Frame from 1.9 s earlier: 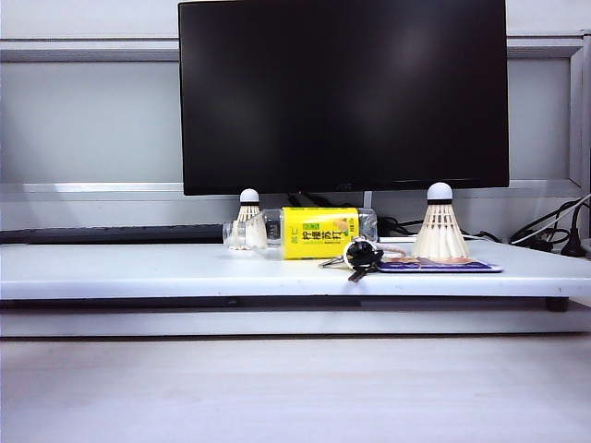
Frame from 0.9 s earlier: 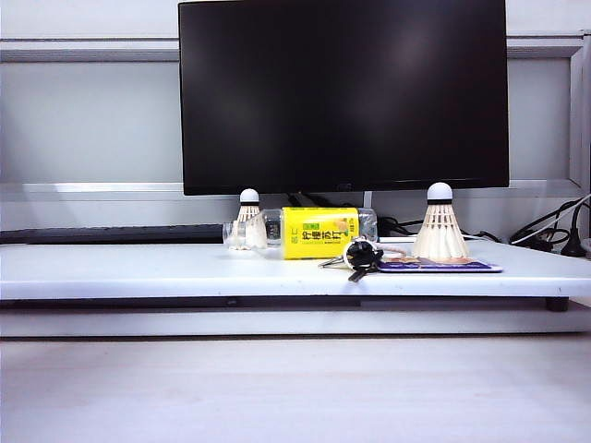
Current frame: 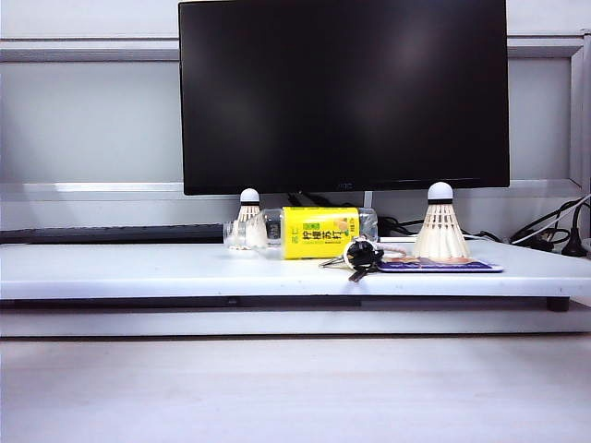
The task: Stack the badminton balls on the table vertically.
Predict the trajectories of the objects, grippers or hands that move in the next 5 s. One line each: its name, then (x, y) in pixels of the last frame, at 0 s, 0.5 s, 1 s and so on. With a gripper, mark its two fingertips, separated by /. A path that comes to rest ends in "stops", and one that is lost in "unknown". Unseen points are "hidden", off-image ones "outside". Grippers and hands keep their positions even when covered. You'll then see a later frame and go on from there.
robot's left gripper: outside outside outside outside outside outside outside (18, 101)/(38, 84) (21, 114)/(41, 97) (18, 119)/(38, 102) (17, 119)/(38, 102)
robot's right gripper: outside outside outside (438, 10)/(439, 10) (349, 22)/(352, 27) (314, 75)/(324, 84) (280, 104)/(298, 115) (238, 131)/(257, 139) (226, 166)/(248, 166) (226, 179)/(247, 177) (226, 194)/(250, 191)

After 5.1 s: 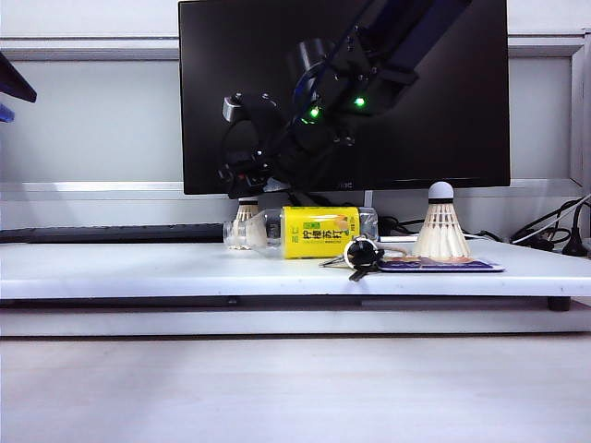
white feather shuttlecock: (248, 221) (248, 221) (248, 221) (248, 221) (247, 221) (254, 201) (303, 150) (365, 121) (431, 107) (445, 112) (443, 133)
robot's left gripper: (17, 119)/(38, 102) (17, 119)/(38, 102) (17, 119)/(37, 103) (16, 121)/(37, 104) (16, 122)/(36, 105) (15, 123)/(36, 107) (19, 113)/(39, 97) (19, 114)/(39, 98) (16, 128)/(37, 110) (61, 74)/(71, 48) (79, 62)/(88, 34)
robot's right gripper: (228, 195)/(251, 192) (237, 198)/(257, 195) (236, 193)/(256, 191) (233, 195)/(252, 192) (236, 197)/(248, 196) (237, 175)/(248, 174) (291, 124)/(302, 124) (353, 85)/(364, 87) (426, 54)/(439, 56) (433, 77)/(447, 79) (435, 96)/(448, 98)

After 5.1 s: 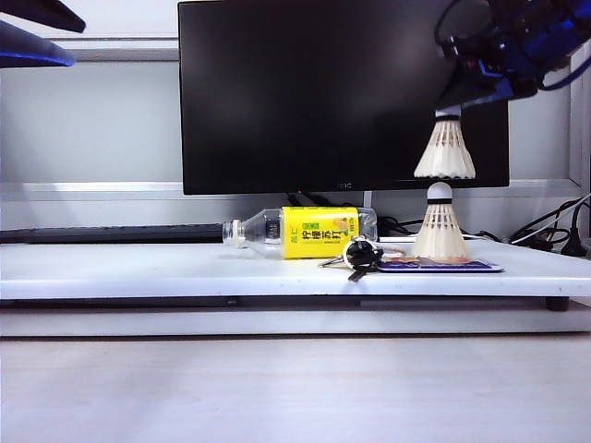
white feather shuttlecock: (445, 141) (443, 169) (444, 186) (447, 197) stops
robot's left gripper: (79, 62)/(88, 34) (76, 67)/(86, 40) (76, 68)/(86, 41) (76, 68)/(86, 41) (64, 82)/(78, 60) outside outside outside outside outside outside
robot's right gripper: (437, 105)/(451, 105) (434, 136)/(448, 136) (429, 158)/(449, 159) (427, 122)/(451, 123) (442, 37)/(467, 41) outside outside outside outside outside outside

